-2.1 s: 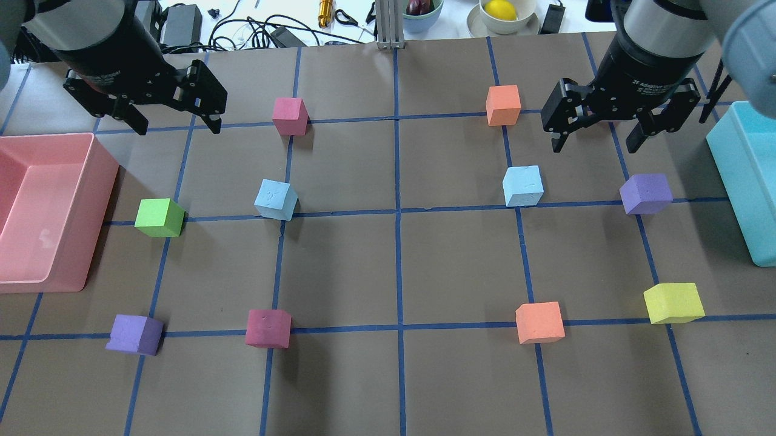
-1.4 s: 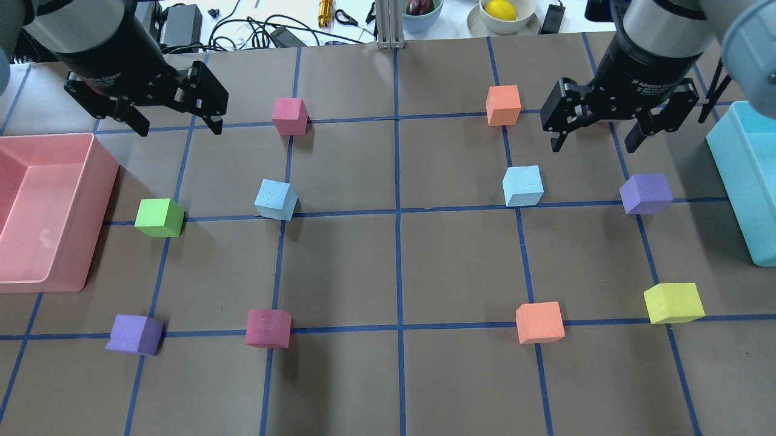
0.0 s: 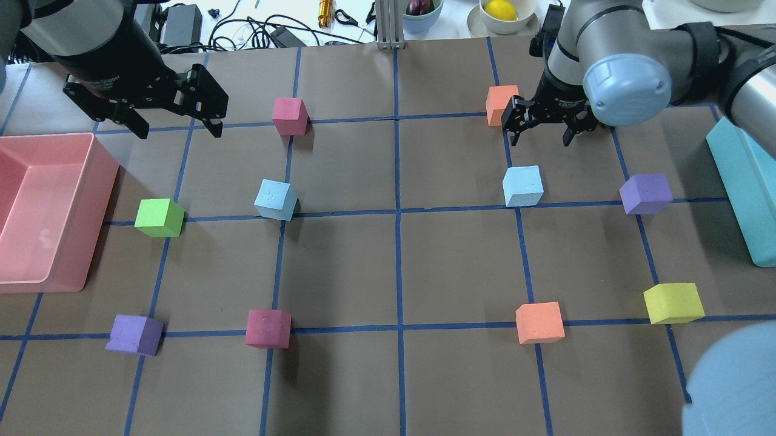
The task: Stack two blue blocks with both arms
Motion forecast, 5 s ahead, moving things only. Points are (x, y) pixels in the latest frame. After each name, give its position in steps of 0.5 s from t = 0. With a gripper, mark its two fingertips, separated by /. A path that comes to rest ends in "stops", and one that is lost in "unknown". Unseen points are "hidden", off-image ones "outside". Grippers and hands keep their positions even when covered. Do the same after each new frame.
light blue block: (523, 185) (523, 185) (523, 185) (501, 187) (475, 188) (449, 190) (427, 211) (406, 237) (398, 247) (395, 243) (394, 241)
robot's left gripper: (151, 134)/(218, 132) (152, 134)/(219, 132) (153, 135)/(220, 133) (153, 135)/(220, 133) (163, 152)/(228, 151) (191, 169)/(245, 173) (216, 155)/(263, 161) (229, 161)/(273, 166) (248, 178)/(289, 178) (257, 203)/(295, 203) (265, 202)/(289, 202)
robot's right gripper: (516, 140)/(564, 141) (507, 164)/(551, 165) (503, 176)/(546, 177) (504, 187)/(539, 188) (501, 172)/(527, 173) (440, 181)/(467, 185) (398, 213)/(425, 217) (393, 236)/(419, 240) (386, 245)/(412, 248) (382, 239)/(410, 243) (376, 227)/(419, 233)

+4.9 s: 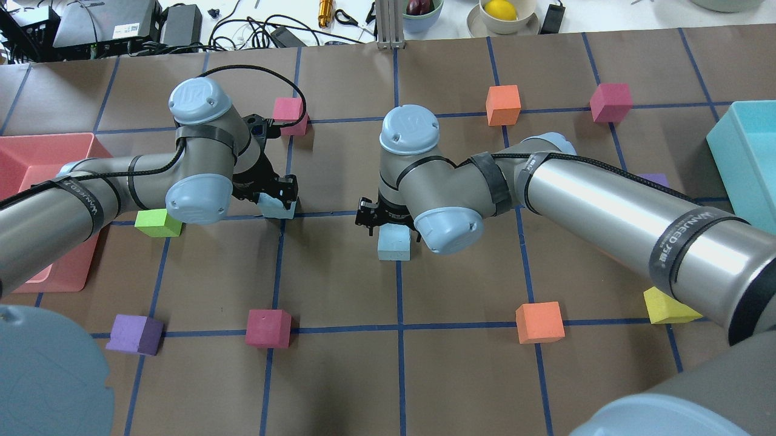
light blue block: (278, 200) (286, 180) (322, 182) (374, 192) (385, 210) (389, 220) (392, 228) stops
robot's left gripper: (265, 204)/(289, 205) (271, 184)/(295, 184) (312, 183)/(335, 182) (359, 195)/(384, 194) (373, 214)/(398, 214) (376, 223)/(401, 224) (378, 232)/(403, 232) (380, 234)/(405, 234) (372, 235)/(413, 235) (367, 216)/(416, 216) (277, 162)/(332, 162)
robot's right gripper: (375, 230)/(418, 236) (402, 187)/(448, 193) (469, 153)/(522, 159) (520, 147)/(582, 150) (532, 127)/(596, 131) (531, 122)/(596, 126) (518, 124)/(581, 130) (527, 129)/(591, 133) (545, 123)/(611, 128) stops

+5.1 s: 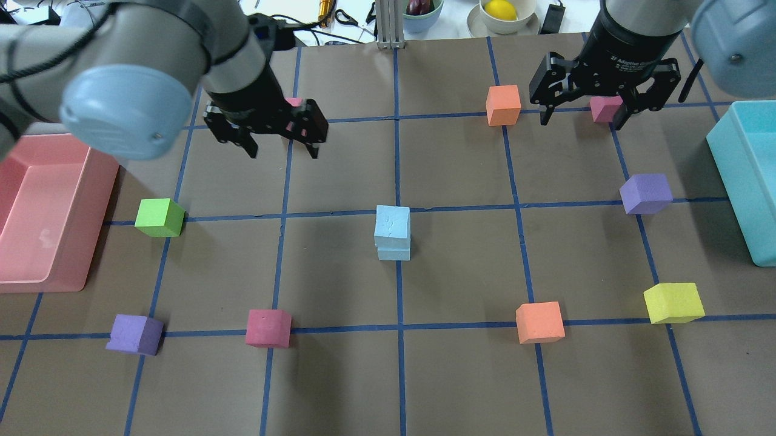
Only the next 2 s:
robot's left gripper: (260, 155)/(315, 154) (169, 131)/(228, 130) (167, 147)/(225, 146) (147, 145)/(209, 148) (148, 147)/(210, 150)

